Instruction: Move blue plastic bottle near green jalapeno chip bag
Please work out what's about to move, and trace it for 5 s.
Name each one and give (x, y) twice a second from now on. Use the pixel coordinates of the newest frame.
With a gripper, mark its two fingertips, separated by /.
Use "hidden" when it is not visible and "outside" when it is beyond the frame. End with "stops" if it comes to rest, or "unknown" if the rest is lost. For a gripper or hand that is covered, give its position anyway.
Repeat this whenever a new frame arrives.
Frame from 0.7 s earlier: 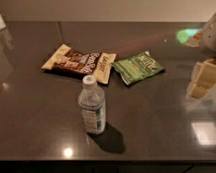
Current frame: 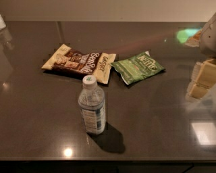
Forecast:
clear plastic bottle with blue label: (92, 107) (92, 107) (92, 107) (92, 107) (92, 107) (92, 107) (92, 107) (93, 106) (95, 105) (112, 90) (133, 69)
robot gripper: (190, 99)/(186, 44) (172, 113)/(167, 55) (154, 126)/(147, 67) (135, 131)/(130, 72) (117, 137)/(112, 77) (104, 136)/(101, 76) (94, 134)/(92, 78) (86, 127)/(86, 82) (83, 117)/(83, 89) (101, 98)/(101, 73) (123, 76)/(126, 53)

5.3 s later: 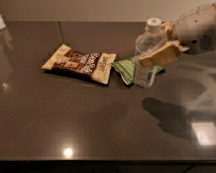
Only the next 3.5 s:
clear plastic bottle with blue label: (147, 54) (162, 50) (166, 52) (166, 56) (164, 59) (164, 61) (163, 61) (162, 61)
robot gripper: (137, 60)/(142, 39) (152, 53)/(156, 35) (157, 54)/(162, 39) (158, 57)/(162, 43) (157, 59)/(161, 47) (157, 61)/(161, 48) (156, 61)/(160, 48) (155, 62)/(159, 48)

